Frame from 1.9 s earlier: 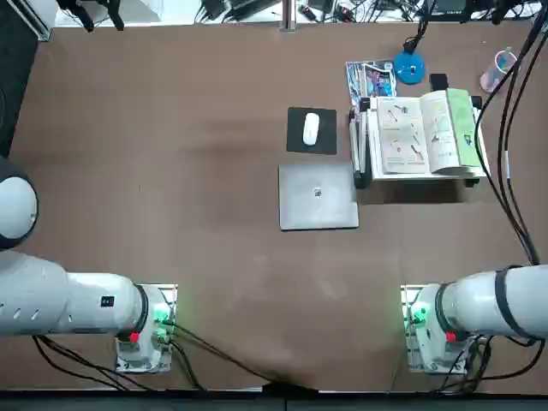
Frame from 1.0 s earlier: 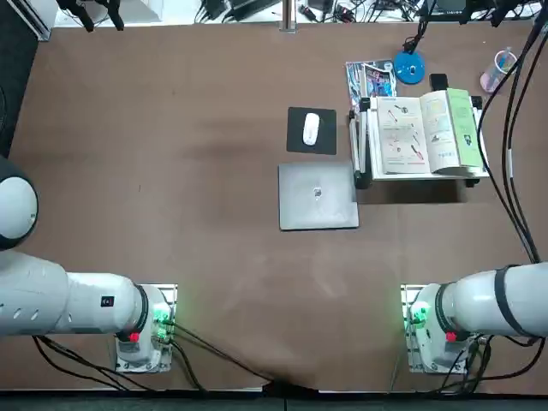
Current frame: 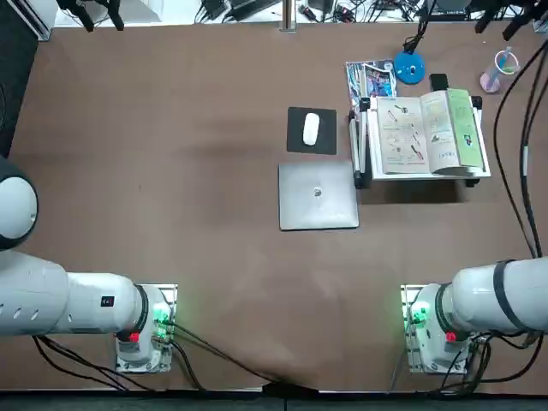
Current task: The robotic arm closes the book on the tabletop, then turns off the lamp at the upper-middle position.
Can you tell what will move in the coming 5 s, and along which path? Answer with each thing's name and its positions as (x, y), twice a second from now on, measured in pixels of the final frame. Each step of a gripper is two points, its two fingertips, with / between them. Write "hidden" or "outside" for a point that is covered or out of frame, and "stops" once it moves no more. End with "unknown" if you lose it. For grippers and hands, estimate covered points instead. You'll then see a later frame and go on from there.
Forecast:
right gripper: (478, 32)/(506, 39) (487, 44)/(507, 55) (489, 57)/(503, 71) (486, 73)/(497, 87) (481, 82)/(488, 97) (475, 87)/(478, 103) (471, 91)/(475, 106) (469, 95)/(474, 108) (466, 98)/(474, 110) (464, 103)/(472, 112) (463, 106)/(471, 112)

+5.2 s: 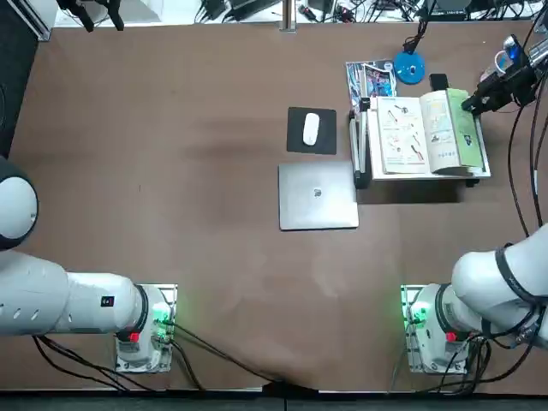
book with green cover: (428, 134) (429, 133) (429, 131) (427, 129) (425, 128) (422, 127) (419, 127) (413, 128) (407, 130) stops
right gripper: (462, 106)/(470, 111) (460, 106)/(466, 109) (455, 102)/(458, 104) (449, 95)/(452, 97) (443, 89)/(445, 92) (439, 90)/(442, 92) (434, 87)/(438, 90) (427, 88)/(431, 89) (419, 88)/(424, 89) (413, 89)/(417, 90) (409, 90)/(421, 89)

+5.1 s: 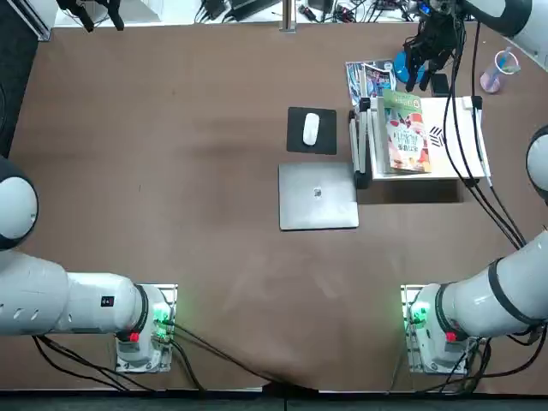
right gripper: (408, 90)/(422, 89) (410, 92)/(423, 91) (413, 85)/(420, 85) (406, 75)/(411, 76) (394, 74)/(398, 74) (388, 71)/(392, 72) (392, 70)/(396, 71) (397, 68)/(401, 69) (400, 67)/(404, 68) (403, 67)/(407, 68) (406, 67)/(410, 68)

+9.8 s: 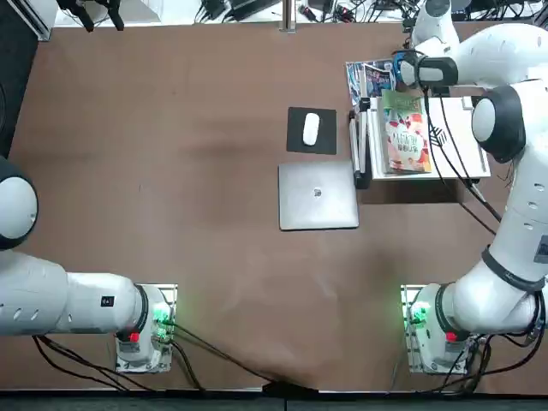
right gripper: (408, 71)/(412, 72) (407, 72)/(411, 73) (402, 73)/(406, 74) (392, 72)/(396, 73) (382, 66)/(386, 67) (376, 57)/(381, 58) (374, 44)/(380, 44) (385, 28)/(393, 28) (408, 14)/(425, 15) (433, 13)/(461, 13) (451, 22)/(482, 19)

